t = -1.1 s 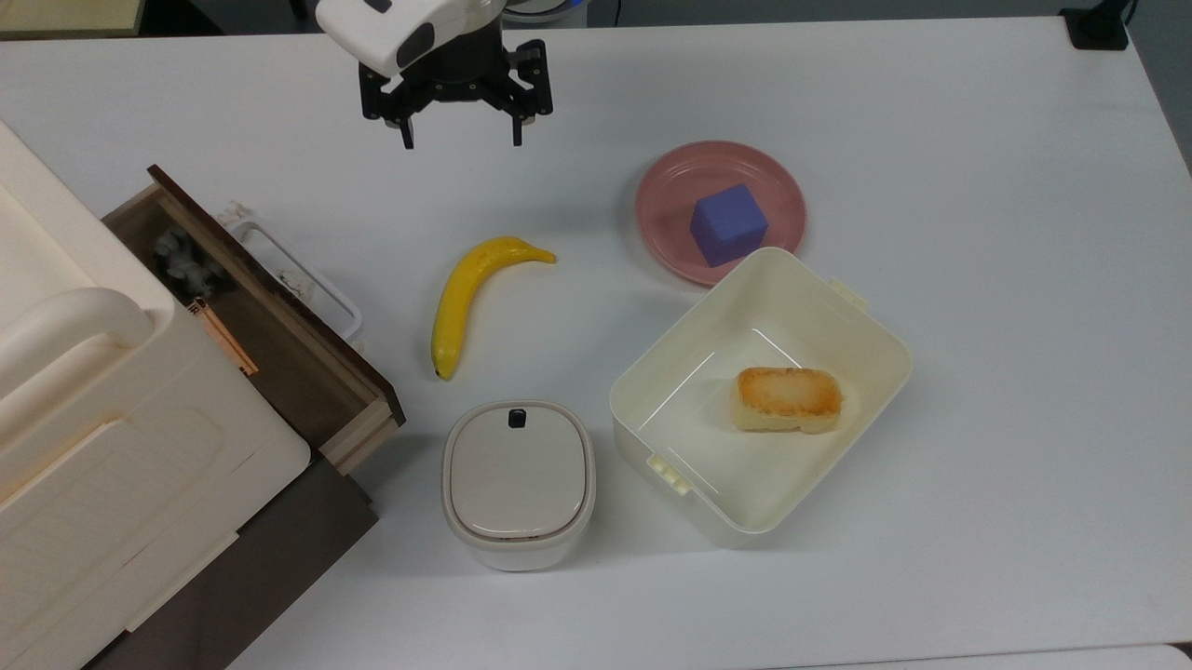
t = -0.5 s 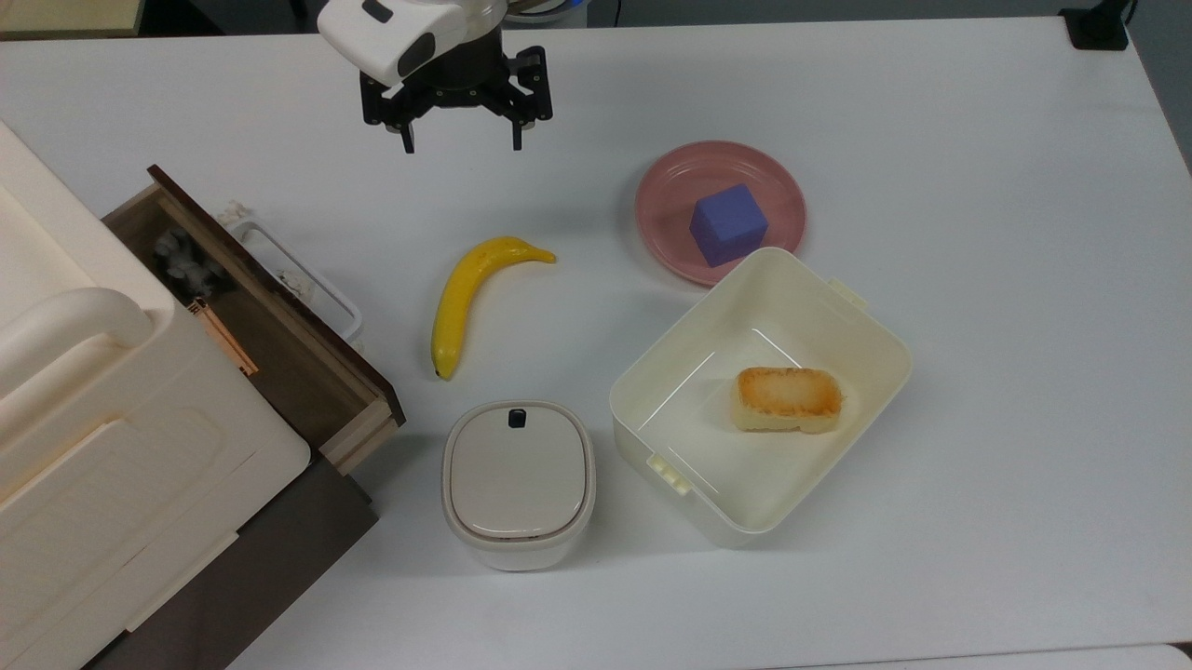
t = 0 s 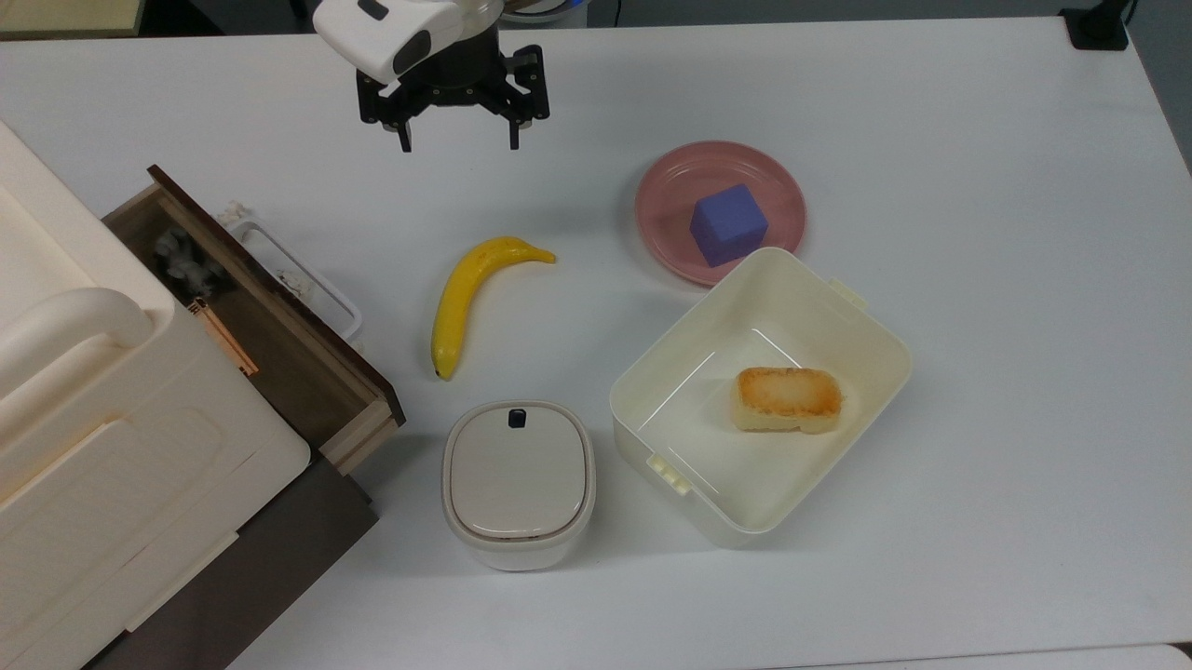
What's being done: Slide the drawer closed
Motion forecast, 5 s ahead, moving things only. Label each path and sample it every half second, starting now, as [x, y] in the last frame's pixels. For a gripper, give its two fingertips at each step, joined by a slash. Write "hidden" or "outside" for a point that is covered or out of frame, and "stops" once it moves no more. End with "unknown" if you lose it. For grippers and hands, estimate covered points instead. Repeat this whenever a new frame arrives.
brown wooden drawer with white handle: [227, 342] [227, 342] [227, 342] [227, 342] [227, 342] [223, 346] [192, 371] [157, 400] stops
gripper: [412, 147]/[510, 143] [420, 149]/[502, 145] [450, 154]/[468, 153] [450, 156]/[459, 157] [416, 196]/[423, 199] [369, 275]/[375, 279] [314, 322]/[319, 327] [268, 334]/[274, 339] [263, 335]/[269, 340] [378, 249]/[391, 253] [372, 155]/[470, 152]

